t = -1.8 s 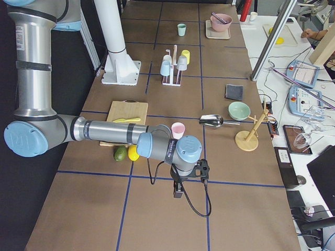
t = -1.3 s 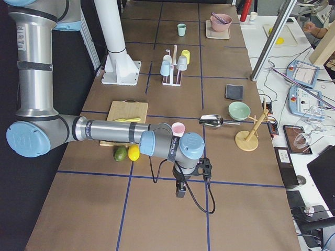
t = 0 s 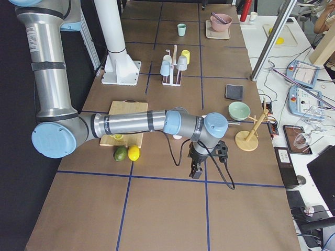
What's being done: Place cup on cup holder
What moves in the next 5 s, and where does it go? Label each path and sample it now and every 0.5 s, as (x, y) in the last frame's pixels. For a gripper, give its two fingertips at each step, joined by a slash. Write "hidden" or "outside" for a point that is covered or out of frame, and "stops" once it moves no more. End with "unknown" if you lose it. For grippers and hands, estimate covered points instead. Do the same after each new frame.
robot's left gripper: (205, 6)/(202, 11) (201, 10)/(198, 15) (196, 20)/(192, 26) (193, 24)/(188, 30) (193, 26)/(188, 31) (193, 27)/(189, 32) (191, 28)/(187, 33) (188, 29)/(184, 34) (185, 29)/(182, 34) (183, 28)/(180, 33) (181, 28)/(178, 34)
robot's right gripper: (190, 158)/(192, 176) (203, 146)/(205, 163) (207, 138)/(207, 154) (202, 130)/(201, 144) (195, 127)/(194, 139) (190, 126)/(189, 138) (186, 126)/(185, 138) (181, 127)/(180, 139) (178, 129)/(177, 141) (176, 130)/(175, 143) (174, 132)/(174, 145)

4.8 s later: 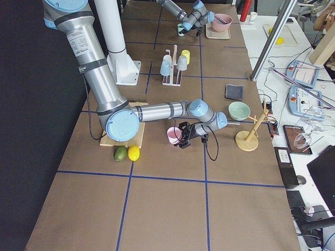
pink cup: (174, 135) (172, 136) (171, 136) (172, 134) (176, 129) (184, 122) (193, 115) (198, 108) (201, 102) (205, 96) (208, 91)
mint green cup: (181, 30) (181, 30) (182, 29) (186, 28) (190, 27) (195, 27) (200, 26) (198, 27) (187, 29) (176, 32) (168, 33)
robot's left gripper: (182, 28)/(179, 34) (181, 29)/(178, 34) (180, 30)/(178, 33) (185, 29)/(181, 31) (192, 30)/(187, 31) (197, 31)/(191, 32) (204, 29)/(197, 30) (203, 31)/(195, 32) (196, 34)/(187, 34) (186, 36)/(177, 37) (171, 33)/(162, 34)
robot's right gripper: (174, 132)/(174, 145) (172, 132)/(172, 145) (170, 134)/(169, 143) (170, 134)/(169, 143) (173, 130)/(173, 139) (183, 122)/(183, 131) (195, 114)/(195, 122) (202, 109)/(202, 117) (204, 99)/(206, 107) (206, 93)/(209, 101) (210, 84)/(215, 92)

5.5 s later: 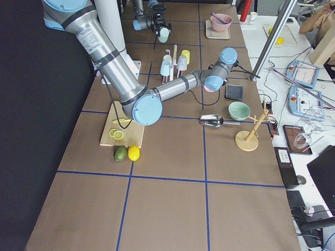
pink cup: (210, 86) hidden hidden hidden hidden hidden (184, 63) (183, 64) (182, 65) (181, 67) (181, 68)
mint green cup: (164, 35) (166, 37) (168, 39) (168, 43) (168, 45) (168, 46) (168, 48) (167, 49) stops
robot's left gripper: (169, 36)/(160, 37) (171, 36)/(162, 38) (174, 40)/(166, 43) (174, 44)/(165, 47) (172, 46)/(164, 48) (172, 47)/(164, 50) (173, 48)/(164, 51) (173, 47)/(165, 50) stops
robot's right gripper: (211, 77)/(218, 83) (212, 60)/(219, 66) (204, 40)/(210, 47) (195, 30)/(202, 37) (194, 37)/(202, 42) (188, 40)/(196, 45) (186, 45)/(193, 50) (183, 47)/(191, 51) (182, 49)/(189, 53) (180, 50)/(188, 54) (180, 50)/(191, 56)

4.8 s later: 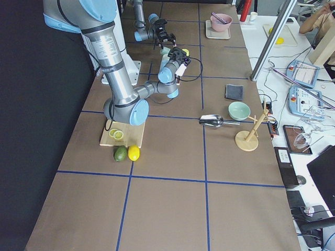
robot's left gripper: (174, 46)/(163, 49) (175, 41)/(164, 44) (181, 31)/(170, 35) (187, 24)/(177, 29) (190, 19)/(181, 25) (188, 18)/(181, 25) (185, 17)/(179, 22) (182, 19)/(177, 23) (187, 15)/(184, 19) (187, 2)/(186, 6) outside
robot's right gripper: (178, 50)/(189, 56) (187, 50)/(199, 56) (200, 56)/(211, 62) (206, 63)/(215, 71) (208, 75)/(216, 83) (208, 84)/(215, 93) (205, 92)/(212, 102) (204, 116)/(207, 130) (199, 144)/(196, 160) (189, 158)/(185, 176) (183, 165)/(180, 184)

